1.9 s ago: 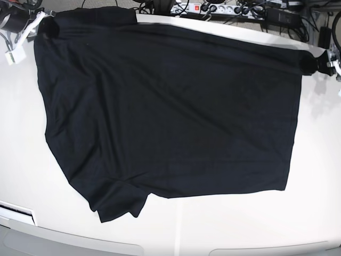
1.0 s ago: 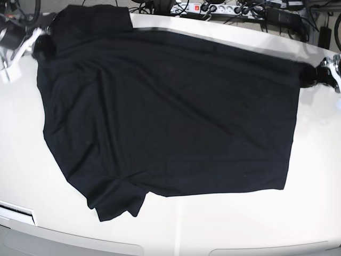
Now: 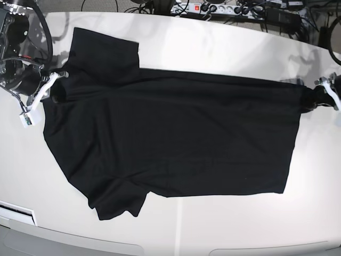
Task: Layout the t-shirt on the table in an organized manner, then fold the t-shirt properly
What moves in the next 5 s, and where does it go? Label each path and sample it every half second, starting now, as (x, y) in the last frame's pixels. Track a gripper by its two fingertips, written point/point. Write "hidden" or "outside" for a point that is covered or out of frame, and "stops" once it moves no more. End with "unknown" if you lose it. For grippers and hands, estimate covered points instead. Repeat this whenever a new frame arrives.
robot's left gripper: (310, 105)/(309, 105) (315, 117)/(305, 113) (319, 111)/(307, 108) (319, 112)/(307, 109) (319, 112)/(307, 109) (318, 113)/(306, 110) (317, 113)/(306, 110) (317, 114)/(306, 110) (313, 113)/(313, 113) (292, 106)/(292, 106) (271, 94)/(271, 94)
robot's right gripper: (65, 102)/(64, 102) (58, 115)/(45, 119) (74, 72)/(63, 76) (84, 53)/(71, 54) (102, 48)/(94, 47) (98, 76)/(97, 76) (85, 138)/(84, 138) (103, 145)/(94, 149) (88, 160)/(88, 160) (84, 108)/(84, 109) (85, 97)/(84, 97)

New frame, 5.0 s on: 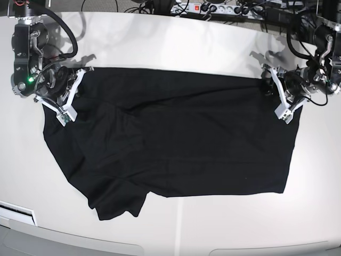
black t-shirt: (165, 135) (164, 123) (164, 111) (159, 99) (140, 88) (134, 84) (135, 86) (137, 88) (138, 90) (141, 93) (150, 100)
robot's left gripper: (271, 94)/(271, 94) (274, 89)/(274, 89) (267, 66)/(266, 65) (271, 57)/(271, 56) (267, 60)/(266, 60) (267, 71)/(267, 71) (280, 106)/(268, 99) (286, 138)/(274, 136) (268, 145)/(256, 147) (244, 137)/(242, 138) (262, 144)/(261, 144)
robot's right gripper: (85, 97)/(84, 97) (81, 88)/(81, 89) (81, 50)/(81, 51) (76, 36)/(76, 37) (54, 33)/(53, 34) (48, 31)/(47, 31) (54, 52)/(42, 55) (57, 70)/(45, 73) (58, 74)/(45, 77) (57, 83)/(45, 86) (40, 132)/(24, 131)

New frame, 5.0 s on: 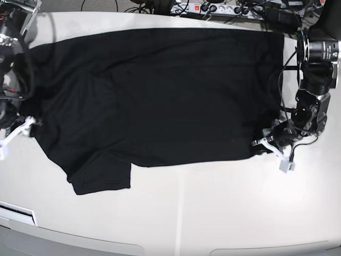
black t-shirt: (150, 100) (155, 106) (159, 109) (159, 108) (158, 107) (157, 103) (155, 98) (155, 98) (155, 98) (153, 102) (155, 114)
robot's left gripper: (262, 144)/(261, 144) (271, 163)/(271, 163) (260, 151)/(259, 151) (254, 139)/(254, 139) (254, 138)/(253, 138) (250, 137)/(249, 137) (250, 136)/(249, 136) (249, 136)/(249, 136) (250, 136)/(249, 136) (250, 140)/(250, 140) (265, 183)/(264, 183)
robot's right gripper: (40, 132)/(24, 131) (40, 145)/(25, 144) (59, 170)/(45, 165) (64, 160)/(51, 153) (63, 136)/(62, 136) (54, 111)/(53, 111) (49, 122)/(37, 121) (54, 136)/(44, 132) (54, 131)/(53, 131) (42, 146)/(41, 146) (38, 176)/(37, 176)

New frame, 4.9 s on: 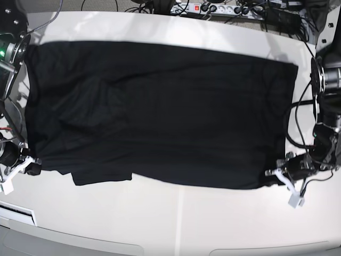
black t-shirt: (155, 115) (153, 111) (151, 106) (150, 97) (153, 90) (155, 88) (155, 88) (155, 88) (155, 88) (157, 85) (156, 82)
robot's left gripper: (267, 176)/(266, 176) (258, 172)/(257, 172) (263, 150)/(263, 150) (272, 141)/(272, 142) (282, 103)/(281, 103) (283, 108)/(275, 109) (282, 113)/(273, 114) (281, 113)/(272, 114) stops
robot's right gripper: (39, 172)/(38, 171) (44, 170)/(43, 170) (40, 146)/(39, 147) (36, 125)/(34, 125) (38, 109)/(37, 110) (35, 128)/(23, 131) (77, 136)/(62, 138) (93, 135)/(80, 135) (106, 132)/(105, 132) (120, 104)/(119, 105) (127, 42)/(126, 44)

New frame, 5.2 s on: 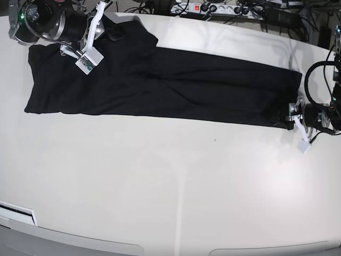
black t-shirt: (155, 81) (157, 84) (157, 85) (157, 85) (157, 85) (157, 85) (157, 85) (157, 85) (158, 88) (160, 92) (166, 91)
robot's left gripper: (279, 115)/(270, 116) (279, 115)/(270, 117) (279, 115)/(270, 117) (279, 116)/(270, 117) (279, 116)/(270, 117) (279, 117)/(270, 118) (276, 117)/(268, 119) (291, 133)/(284, 138) (308, 113)/(302, 118) (306, 94)/(298, 99) (270, 89)/(267, 89)
robot's right gripper: (126, 35)/(124, 36) (111, 91)/(109, 93) (82, 104)/(80, 104) (73, 100)/(71, 100) (71, 106)/(69, 106) (65, 115)/(64, 115) (60, 101)/(45, 101) (82, 105)/(81, 105) (89, 85)/(88, 85) stops

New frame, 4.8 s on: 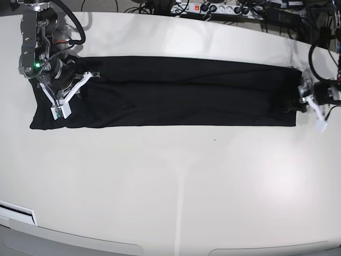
black t-shirt: (161, 93) (173, 89) (190, 92) (186, 93) (163, 89) (156, 88) (154, 88) stops
robot's left gripper: (285, 91)/(277, 94) (277, 92)/(276, 92) (306, 109)/(305, 109) (281, 119)/(279, 118) (231, 106)/(230, 105) (212, 110)/(205, 101) (223, 131)/(223, 131) (240, 116)/(240, 116) (226, 89)/(218, 82) (212, 89)/(211, 88) (211, 92)/(206, 87)
robot's right gripper: (91, 86)/(90, 86) (89, 91)/(88, 91) (92, 99)/(91, 99) (92, 99)/(91, 100) (92, 101)/(91, 101) (92, 101)/(91, 101) (89, 121)/(76, 125) (82, 120)/(69, 124) stops

